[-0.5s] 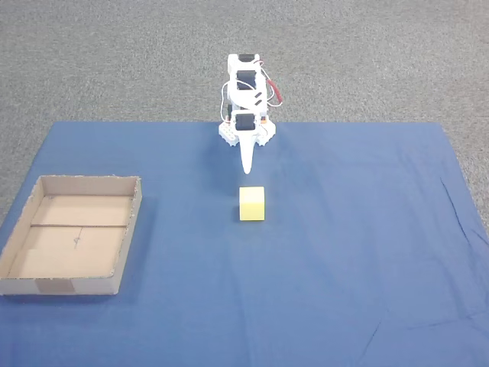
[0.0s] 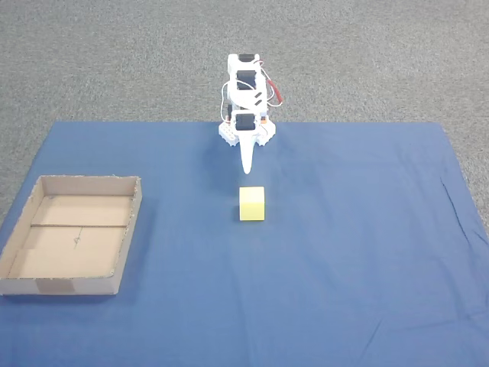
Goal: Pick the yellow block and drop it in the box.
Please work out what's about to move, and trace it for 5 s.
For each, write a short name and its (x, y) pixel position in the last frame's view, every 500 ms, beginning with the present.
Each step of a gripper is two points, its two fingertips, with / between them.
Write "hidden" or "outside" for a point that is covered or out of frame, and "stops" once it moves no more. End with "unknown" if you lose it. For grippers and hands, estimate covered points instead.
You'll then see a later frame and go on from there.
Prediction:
yellow block: (251, 203) (252, 204) (252, 205) (248, 203) (148, 159) (50, 207) (44, 231) stops
white robot gripper: (247, 173)/(247, 170) (247, 190)/(247, 184) (247, 207)/(247, 198) (254, 213)/(253, 201) (153, 171)/(163, 166) (58, 209)/(75, 204) (94, 203)/(108, 202) (157, 190)/(165, 188) (220, 178)/(222, 175) (245, 173)/(245, 170) (245, 173)/(245, 170)

